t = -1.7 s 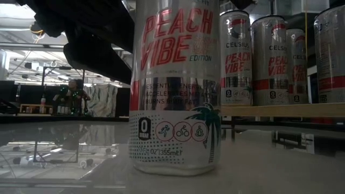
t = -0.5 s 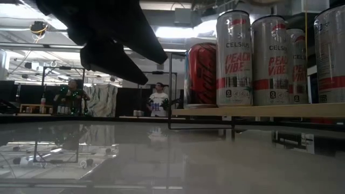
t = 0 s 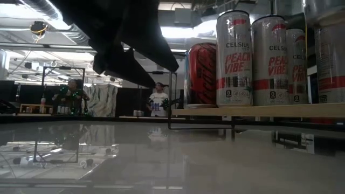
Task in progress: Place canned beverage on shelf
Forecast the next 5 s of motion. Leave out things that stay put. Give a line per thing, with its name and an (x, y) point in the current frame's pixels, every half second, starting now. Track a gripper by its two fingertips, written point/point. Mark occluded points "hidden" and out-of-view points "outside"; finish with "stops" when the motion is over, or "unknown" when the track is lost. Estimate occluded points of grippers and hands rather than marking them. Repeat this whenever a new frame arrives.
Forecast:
silver Celsius Peach Vibe can: (332, 0) (326, 18) (320, 36) (320, 43) (315, 46) (319, 47) (321, 48) stops
robot's left gripper: (155, 86)/(175, 71) (161, 89)/(183, 77) (162, 90)/(184, 79) (162, 91)/(184, 79) (162, 91)/(184, 79) (162, 91)/(184, 79) (163, 91)/(185, 79) (163, 86)/(185, 71) (124, 32)/outside outside outside
robot's right gripper: outside outside outside/(295, 9) outside/(295, 16) outside/(294, 20) outside/(292, 23) outside/(292, 11) outside outside outside outside

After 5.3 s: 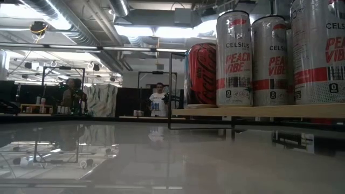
silver Celsius Peach Vibe can: hidden hidden hidden hidden hidden (60, 79) (65, 77) (38, 77) (18, 78) (17, 79) (13, 80)
robot's left gripper: outside outside outside outside outside (60, 72)/(50, 62) (65, 62)/(49, 59) (39, 65)/(9, 58) (29, 65)/outside (45, 60)/(4, 55) (47, 60)/outside

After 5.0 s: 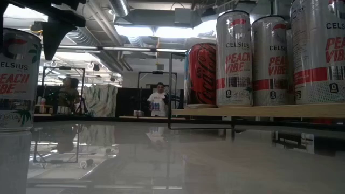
silver Celsius Peach Vibe can: (13, 80) (13, 80) (13, 80) (13, 80) (13, 80) (13, 80) (13, 80) (13, 80) (13, 80) (25, 74) (68, 60)
robot's left gripper: (48, 60)/outside (49, 60)/outside (60, 28)/(10, 9) outside outside outside (19, 69)/(22, 61) (29, 69)/(36, 58) (21, 70)/(24, 60) (24, 69)/(25, 60) (82, 49)/(84, 27)

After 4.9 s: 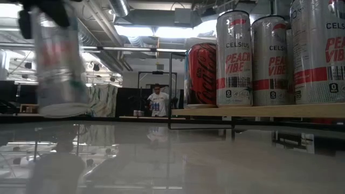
silver Celsius Peach Vibe can: (59, 59) (91, 62) (123, 65) (154, 68) (155, 68) (155, 68) stops
robot's left gripper: (64, 51)/(65, 31) (147, 27)/outside (175, 41)/(178, 18) (161, 54)/(163, 30) (161, 55)/(165, 29) (162, 54)/(167, 28) (165, 54)/(172, 27) (166, 53)/(173, 20) (171, 51)/(181, 20) (171, 53)/(182, 19) (170, 54)/(185, 12)

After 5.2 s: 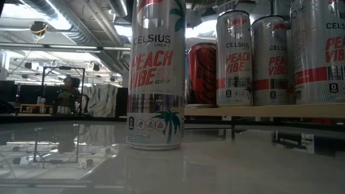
silver Celsius Peach Vibe can: (157, 68) (157, 68) (157, 68) (157, 68) (157, 68) (161, 69) (168, 69) stops
robot's left gripper: (172, 37)/outside outside outside outside outside stops
robot's right gripper: outside outside outside outside outside/(157, 2) outside/(158, 17) outside/(156, 21) outside outside outside outside/(153, 4)

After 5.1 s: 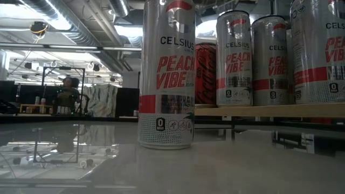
silver Celsius Peach Vibe can: (168, 68) (167, 68) (174, 64) (191, 47) (233, 0) (265, 0) (271, 3) (276, 29) (278, 47) stops
robot's right gripper: outside/(153, 5) (168, 5)/(153, 27) (171, 17)/(157, 34) outside/(173, 9) outside outside outside outside outside/(256, 15) outside/(255, 17) (279, 2)/(253, 18)

